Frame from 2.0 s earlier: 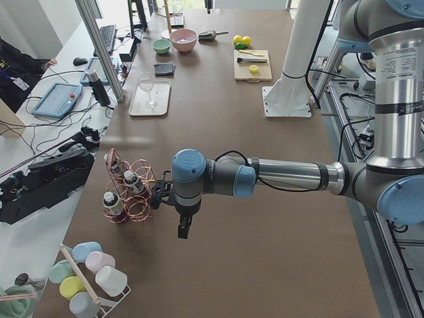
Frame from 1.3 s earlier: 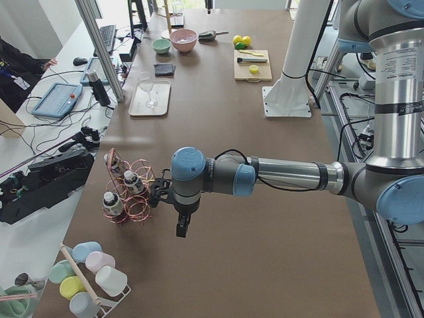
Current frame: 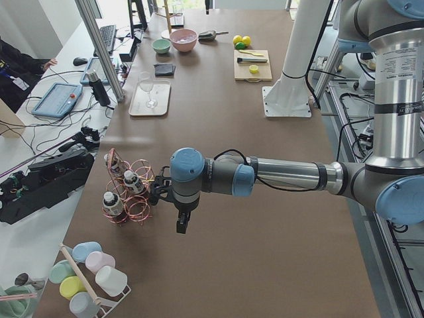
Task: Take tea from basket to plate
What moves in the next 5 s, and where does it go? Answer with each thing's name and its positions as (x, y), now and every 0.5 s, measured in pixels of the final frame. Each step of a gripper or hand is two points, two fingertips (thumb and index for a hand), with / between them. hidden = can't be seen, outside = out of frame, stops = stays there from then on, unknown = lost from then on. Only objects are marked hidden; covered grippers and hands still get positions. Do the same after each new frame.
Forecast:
person's hand: (53, 62)/(57, 64) (53, 62)/(57, 64) (50, 61)/(54, 64) (22, 58)/(25, 63) (1, 56)/(3, 63) outside outside outside outside (1, 56)/(4, 60) (1, 41)/(1, 36)
robot's left gripper: (183, 229)/(189, 205) (183, 230)/(189, 206) (182, 230)/(188, 206) (178, 223)/(186, 200) (161, 208)/(175, 188) (118, 181)/(145, 172) (104, 156)/(131, 154) (90, 154)/(117, 154) (94, 159)/(120, 157) (101, 161)/(121, 159) (105, 162)/(122, 161)
robot's right gripper: (207, 15)/(207, 10) (207, 15)/(208, 10) (207, 15)/(207, 10) (207, 14)/(207, 9) (205, 14)/(205, 9) (200, 14)/(201, 10) (198, 16)/(198, 11) (197, 18)/(197, 13) (198, 19)/(197, 14) (199, 22)/(198, 17) (200, 24)/(199, 19)

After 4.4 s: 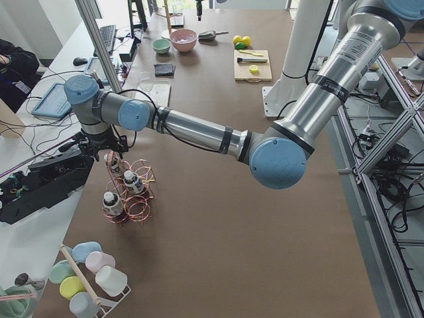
copper wire basket: (130, 189) (130, 189) (132, 187) (141, 174) (154, 156) (166, 138) (181, 120) (196, 101) (205, 97) (214, 94) (222, 91)
white-capped tea bottle: (117, 169) (117, 169) (119, 167) (127, 155) (141, 138) (154, 122) (171, 104) (188, 86) (196, 83) (204, 81) (211, 78)
white-capped tea bottle: (136, 185) (136, 185) (139, 181) (148, 169) (161, 152) (174, 136) (189, 117) (204, 99) (212, 94) (220, 90) (228, 86)
white-capped tea bottle: (115, 207) (115, 207) (118, 205) (128, 192) (141, 172) (154, 153) (169, 132) (184, 111) (194, 107) (204, 103) (213, 99)
person's hand: (1, 58)/(4, 63) (1, 43)/(2, 39) (1, 36)/(1, 30) (1, 34)/(1, 28) (1, 33)/(2, 27) (1, 32)/(2, 25) outside outside outside outside (15, 27)/(6, 31)
robot's left gripper: (99, 160)/(121, 158) (104, 162)/(122, 160) (108, 160)/(115, 159) (108, 144)/(115, 144) (126, 119)/(133, 119) (150, 99)/(156, 98) (176, 78)/(182, 78) (190, 65)/(194, 64) (200, 64)/(205, 63) (210, 58)/(214, 57) (216, 57)/(220, 56)

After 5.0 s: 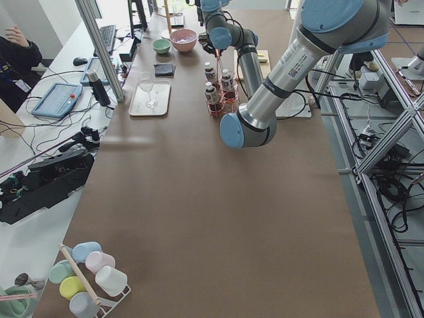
white-capped tea bottle: (211, 78) (211, 78) (211, 78) (210, 78) (210, 78) (209, 78) (209, 79) (208, 79) (208, 79) (205, 79) (202, 79)
person's hand: (15, 26)/(6, 30) (10, 39)/(5, 45) (4, 52)/(3, 60) outside outside outside outside outside (1, 73)/(1, 81) (5, 74)/(4, 82) (9, 74)/(8, 82)
robot's right gripper: (202, 27)/(199, 22) (202, 27)/(199, 22) (201, 26)/(199, 22) (200, 27)/(198, 22) (193, 38)/(195, 33) (187, 41)/(195, 38) (188, 47)/(198, 45) (185, 54)/(195, 53) (197, 66)/(207, 63) stops

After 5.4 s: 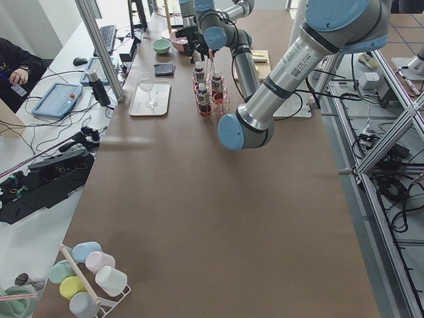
copper wire basket: (211, 91) (216, 92) (213, 91) (215, 92) (215, 92) (215, 92) (214, 92) (211, 89) (207, 85) (192, 90) (171, 101)
white-capped tea bottle: (200, 78) (204, 79) (201, 79) (203, 79) (203, 79) (203, 77) (200, 66) (184, 61) (168, 56) (158, 57) (151, 61)
white-capped tea bottle: (218, 87) (221, 87) (218, 88) (221, 87) (221, 87) (221, 87) (220, 87) (217, 84) (214, 82) (199, 87) (179, 96)
white-capped tea bottle: (204, 101) (208, 101) (205, 101) (207, 101) (207, 101) (207, 101) (207, 101) (203, 98) (199, 96) (185, 102) (165, 113)
person's hand: (13, 75)/(11, 82) (13, 75)/(11, 82) (13, 75)/(11, 82) (13, 75)/(11, 82) (13, 75)/(11, 82) (13, 75)/(11, 82) (14, 75)/(13, 82) (22, 78)/(21, 85) (30, 81)/(30, 87) outside outside
robot's left gripper: (208, 58)/(212, 57) (209, 59)/(213, 58) (209, 59)/(213, 58) (208, 61)/(213, 60) (208, 61)/(212, 60) (208, 61)/(212, 60) (208, 61)/(212, 60) (207, 60)/(211, 59) (204, 55)/(209, 54) (191, 52)/(196, 51) (167, 64)/(172, 63)
robot's right gripper: (193, 65)/(203, 62) (193, 67)/(202, 64) (198, 70)/(206, 68) (200, 70)/(204, 69) (198, 70)/(204, 68) (199, 68)/(203, 67) (197, 52)/(202, 51) (187, 26)/(192, 26) (164, 37)/(169, 37) (154, 44)/(158, 43) (149, 49)/(153, 47)

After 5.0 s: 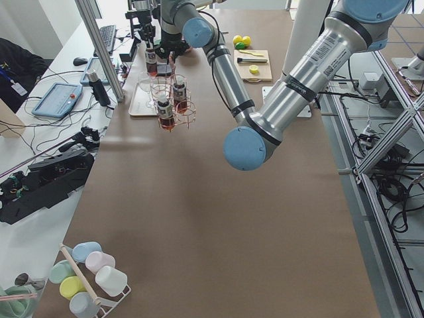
copper wire basket: (172, 99) (156, 120) (141, 140) (128, 154) (122, 154) (121, 160) (122, 163) (125, 165) stops
white-capped tea bottle: (151, 60) (152, 64) (152, 69) (153, 72) (154, 73) stops
white-capped tea bottle: (180, 95) (164, 115) (149, 135) (135, 150) (128, 153) (127, 158) (129, 160) (132, 162) (135, 163) (134, 164) (132, 165)
white-capped tea bottle: (166, 112) (146, 134) (126, 155) (110, 170) (102, 170) (100, 175) (103, 178) (107, 180) (111, 183) (109, 184) (107, 184)
robot's left gripper: (169, 63)/(174, 62) (142, 92)/(148, 91) (120, 116)/(127, 116) (99, 119)/(106, 120) (97, 126)/(103, 127) (99, 133)/(105, 133) (99, 136)/(105, 136) (99, 136)/(106, 137) (99, 139)/(106, 140) stops
robot's right gripper: (149, 48)/(153, 47) (150, 56)/(153, 55) (152, 62)/(154, 60) (153, 63)/(155, 61) (153, 64)/(155, 62) (153, 65)/(156, 62) (154, 60)/(159, 55) (174, 48)/(177, 42) (196, 36)/(197, 29) (206, 20)/(208, 13) (213, 9)/(215, 2)

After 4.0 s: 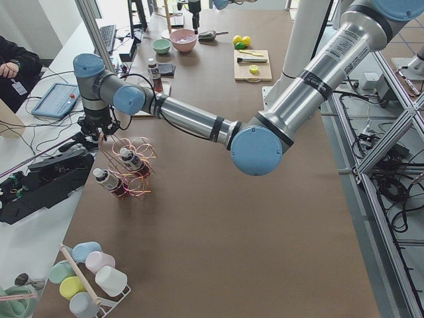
person's hand: (3, 68)/(3, 76) (3, 67)/(2, 75) (2, 67)/(1, 75) (4, 68)/(3, 76) (11, 72)/(11, 79) (18, 76)/(19, 82) (23, 80)/(25, 86) (26, 84)/(30, 90) stops
robot's left gripper: (100, 139)/(106, 140) (99, 140)/(105, 141) (100, 141)/(106, 141) (101, 141)/(107, 141) (102, 142)/(108, 143) (103, 143)/(111, 144) (96, 140)/(117, 141) (95, 129)/(120, 131) (98, 119)/(123, 115) (114, 146)/(130, 129) (147, 197)/(152, 175)
robot's right gripper: (197, 35)/(198, 28) (207, 19)/(209, 12) (213, 8)/(215, 2) (215, 5)/outside stops

